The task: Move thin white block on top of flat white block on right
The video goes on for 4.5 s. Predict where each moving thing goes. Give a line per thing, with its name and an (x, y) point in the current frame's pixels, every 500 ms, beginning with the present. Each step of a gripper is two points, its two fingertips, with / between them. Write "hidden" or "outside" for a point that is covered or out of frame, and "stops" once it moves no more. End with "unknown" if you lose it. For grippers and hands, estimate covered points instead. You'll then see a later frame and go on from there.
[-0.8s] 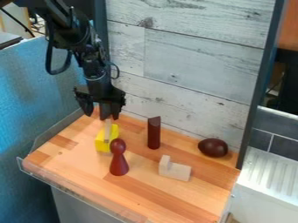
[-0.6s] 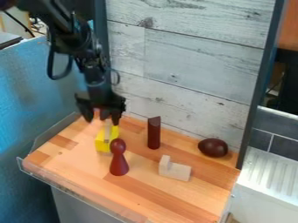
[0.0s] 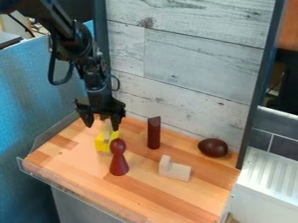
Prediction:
thin white block: (108, 131) (103, 129) (101, 120) (107, 108) (131, 124) (157, 147) (183, 169) (180, 168) (177, 169) (175, 170)
black robot gripper: (89, 127)/(115, 130) (94, 134)/(107, 136) (95, 125)/(104, 127) (99, 112)/(110, 114) (123, 129)/(133, 131) (150, 152)/(160, 156) (176, 176)/(187, 180) (173, 175)/(183, 178) (165, 168)/(183, 173) (156, 159)/(184, 167)

